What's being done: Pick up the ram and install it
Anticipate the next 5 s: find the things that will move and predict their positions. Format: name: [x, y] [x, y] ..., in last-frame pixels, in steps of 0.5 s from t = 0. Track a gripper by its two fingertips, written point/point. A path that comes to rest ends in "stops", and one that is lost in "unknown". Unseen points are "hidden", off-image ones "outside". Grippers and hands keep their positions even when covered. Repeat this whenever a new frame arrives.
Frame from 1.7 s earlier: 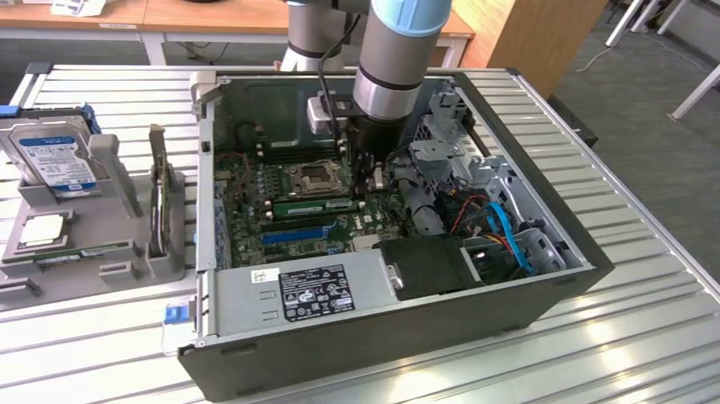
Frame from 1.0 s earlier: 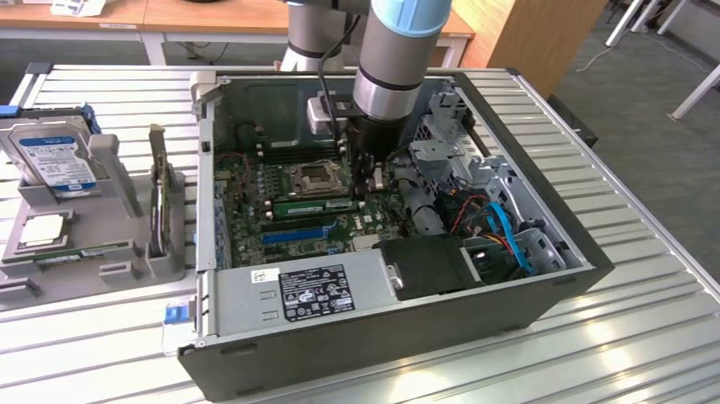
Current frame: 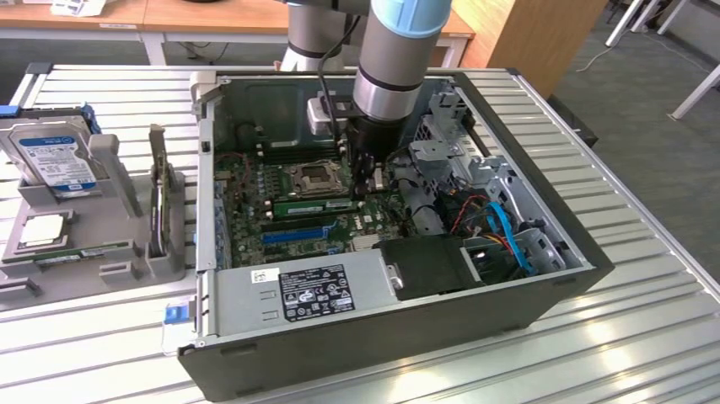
gripper: [354, 198]/[354, 198] [354, 198]/[354, 198] [355, 194]/[355, 194] [356, 188]/[356, 188] [358, 182]/[358, 182] [359, 178]/[359, 178] [358, 178]/[358, 178] [351, 179]/[351, 179] [338, 180]/[338, 180] [324, 182]/[324, 182] [312, 183]/[312, 183]

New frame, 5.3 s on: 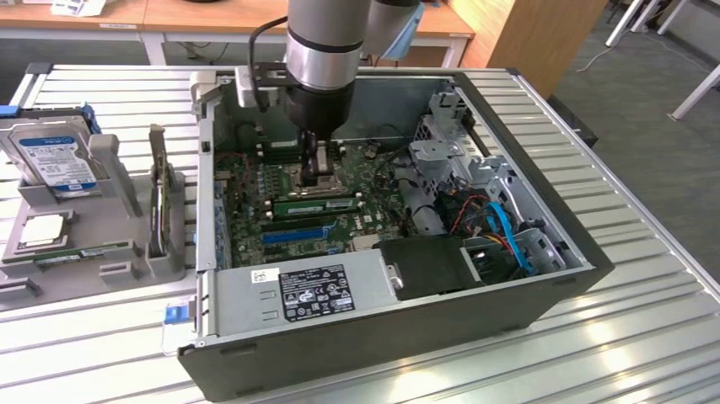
gripper: [307, 183]/[307, 183] [301, 184]/[301, 184] [300, 184]/[300, 184] [299, 184]/[299, 184] [299, 185]/[299, 185] [299, 188]/[299, 189] [299, 191]/[299, 191] stops

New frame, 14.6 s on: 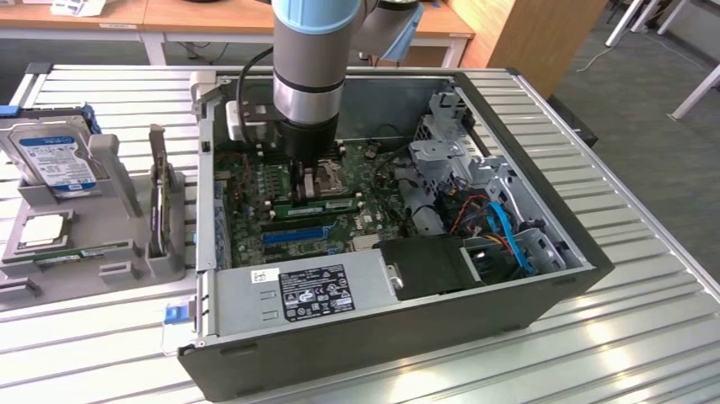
gripper: [298, 204]/[298, 204] [298, 201]/[298, 201] [298, 195]/[298, 195] [298, 188]/[298, 188] [299, 177]/[299, 178] [299, 166]/[299, 166] [300, 154]/[300, 154] [300, 143]/[300, 143] [301, 138]/[301, 139] [301, 138]/[301, 138] [307, 138]/[307, 138]

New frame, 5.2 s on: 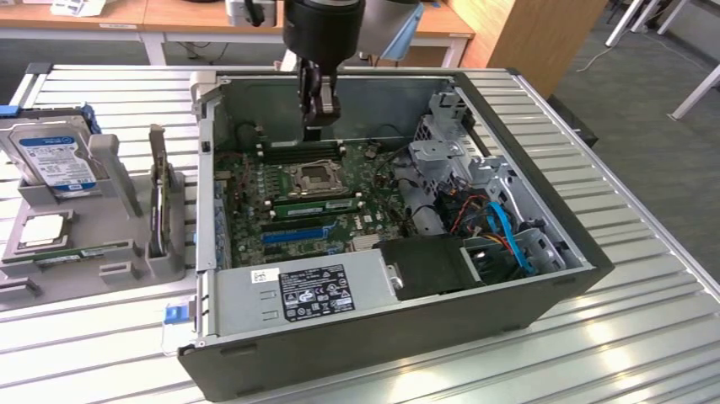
gripper: [309, 138]/[309, 138] [317, 138]/[317, 138] [324, 138]/[324, 138] [329, 137]/[329, 137] [333, 137]/[333, 137] stops

